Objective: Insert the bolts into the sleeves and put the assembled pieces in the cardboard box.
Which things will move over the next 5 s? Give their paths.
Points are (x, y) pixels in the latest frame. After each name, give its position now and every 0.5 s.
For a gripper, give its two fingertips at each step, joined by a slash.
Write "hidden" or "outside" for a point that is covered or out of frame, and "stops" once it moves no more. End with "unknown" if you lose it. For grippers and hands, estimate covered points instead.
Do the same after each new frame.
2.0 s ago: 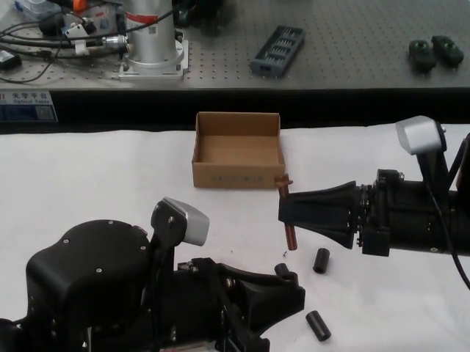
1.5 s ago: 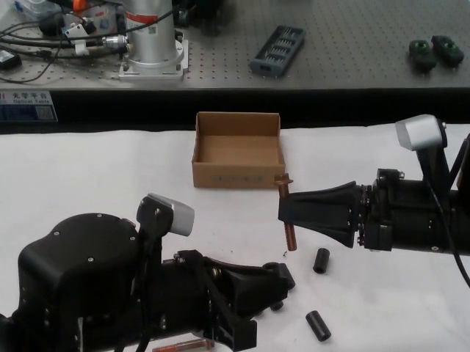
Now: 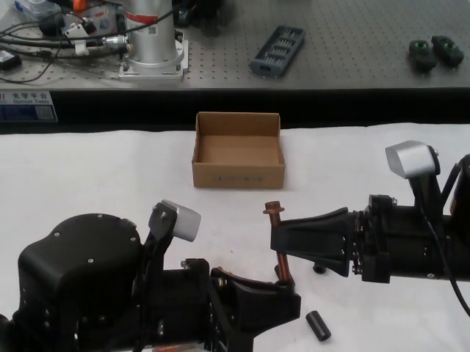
rusty flange bolt: (278, 239) (279, 239) (279, 240) (279, 240) (279, 238) (280, 243) (277, 248) (267, 252) (252, 227) (232, 159) (221, 116)
black cylindrical sleeve: (286, 296) (288, 294) (287, 288) (286, 281) (285, 276) (286, 276) (282, 272) (268, 259) (251, 224) (231, 157) (221, 114)
robot's left gripper: (283, 301)/(291, 308) (285, 298)/(294, 304) (283, 292)/(292, 298) (283, 287)/(291, 293) (281, 279)/(290, 283) (281, 278)/(290, 281) (283, 281)/(291, 285) (274, 275)/(283, 281) (253, 234)/(264, 240) (224, 138)/(234, 142) (220, 116)/(229, 119)
robot's right gripper: (276, 235)/(277, 234) (276, 235)/(277, 234) (276, 237)/(276, 236) (276, 238)/(276, 237) (276, 237)/(276, 236) (276, 243)/(276, 242) (276, 257)/(276, 249) (307, 192)/(312, 189) (325, 179)/(326, 181) (340, 165)/(339, 166) (359, 206)/(358, 205)

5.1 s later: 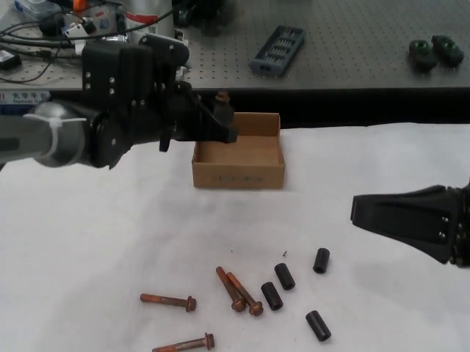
rusty flange bolt: (222, 115) hidden hidden hidden (209, 150) (215, 159) (218, 165) stops
black cylindrical sleeve: (222, 113) hidden hidden hidden (208, 145) (211, 159) (214, 168) stops
robot's left gripper: (221, 113)/(230, 116) (219, 118)/(228, 121) (201, 132)/(209, 135) (203, 141)/(212, 144) (208, 149)/(216, 151) (210, 148)/(228, 152) (221, 113)/(240, 116) (191, 54)/(217, 62) (145, 160)/(172, 165) (166, 193)/(181, 194) (127, 192)/(143, 202)
robot's right gripper: (364, 213)/(363, 212) (378, 213)/(376, 211) (387, 216)/(384, 214) (387, 216)/(384, 214) (387, 216)/(384, 214) (387, 216)/(384, 214) (386, 215)/(383, 213) (382, 203)/(383, 201) (383, 207)/(392, 204) (361, 227)/(371, 222) (361, 227)/(371, 222)

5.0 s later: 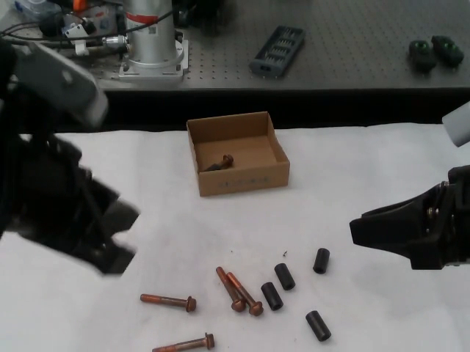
robot's left gripper: (127, 192)/(143, 202) (128, 282)/(136, 298) (160, 313)/(162, 332) (162, 320)/(165, 342) (172, 325)/(175, 346) (178, 298)/(183, 317) (177, 308)/(181, 328) (177, 323)/(181, 342) (186, 311)/(191, 329) (178, 330)/(182, 348) (192, 344)/outside
robot's right gripper: (361, 227)/(371, 222) (363, 235)/(373, 230) (364, 239)/(374, 234) stops

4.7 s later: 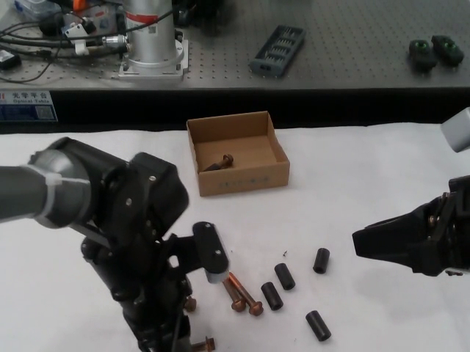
rusty flange bolt: (189, 349) (189, 349) (189, 349) (190, 350) (190, 351) (190, 351) (214, 346) (279, 257) (243, 60) (147, 6) hidden
robot's left gripper: (186, 338)/outside (190, 351)/outside (191, 351)/outside outside outside outside outside (272, 291)/(276, 296) (280, 85)/(287, 86) outside outside
robot's right gripper: (364, 239)/(374, 235) (361, 241)/(371, 237) (361, 241)/(371, 237) (360, 234)/(369, 230) (359, 230)/(368, 226) (359, 230)/(368, 226) (359, 230)/(368, 226) (384, 280)/(397, 277) (367, 314)/(381, 311) (324, 304)/(337, 300) (333, 315)/(346, 309)

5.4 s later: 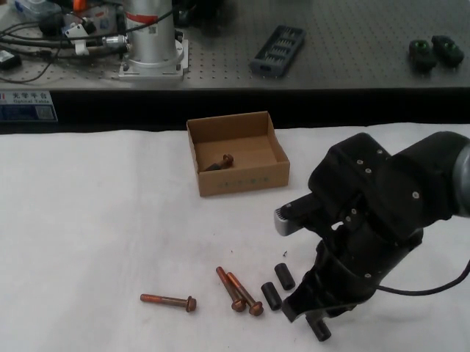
rusty flange bolt: hidden hidden hidden hidden hidden hidden (63, 134) (88, 121) (128, 100) (167, 90) (182, 114)
black cylindrical sleeve: (318, 326) (318, 326) (318, 326) (318, 326) hidden hidden (301, 270) (285, 229) (259, 161) (245, 168) (232, 196)
robot's left gripper: outside outside outside outside outside outside outside/(6, 13) (105, 191)/(111, 193) (130, 103)/(134, 103) (166, 92)/(168, 91) (184, 114)/(186, 111)
robot's right gripper: (312, 313)/(325, 306) (309, 323)/(323, 315) (303, 322)/(322, 311) (312, 334)/(327, 324) (337, 341)/(344, 336) (328, 339)/(335, 335) (313, 325)/(320, 320) (296, 211)/(303, 208) (257, 177)/(262, 174) (239, 189)/(245, 186) (225, 229)/(230, 224)

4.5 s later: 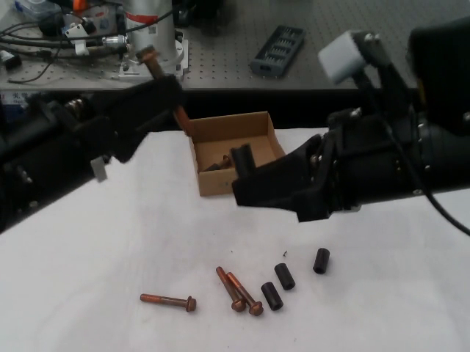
rusty flange bolt: (167, 90) (182, 114) (192, 135) (198, 148) (200, 152) (204, 176) (209, 195) (210, 195) (213, 180) (228, 124) (256, 101)
black cylindrical sleeve: (245, 168) (232, 196) (223, 213) (221, 211) (219, 207) (218, 214) (221, 229) (221, 220) (219, 191) (225, 112) (253, 89)
robot's left gripper: (166, 92)/(168, 91) (184, 114)/(186, 111) (194, 136)/(196, 133) (199, 151)/(201, 148) (203, 157)/(205, 154) (212, 189)/(214, 188) (220, 212)/(222, 211) (223, 215)/(232, 217) (214, 179)/(226, 187) (225, 193)/(240, 206) (174, 160)/(190, 164)
robot's right gripper: (239, 189)/(245, 186) (225, 229)/(230, 224) (225, 230)/(230, 225) (223, 227)/(229, 222) (221, 222)/(226, 217) (218, 230)/(223, 226) (222, 243)/(227, 239) (222, 243)/(227, 239) (218, 209)/(223, 205) (215, 129)/(220, 126) (272, 102)/(277, 100)

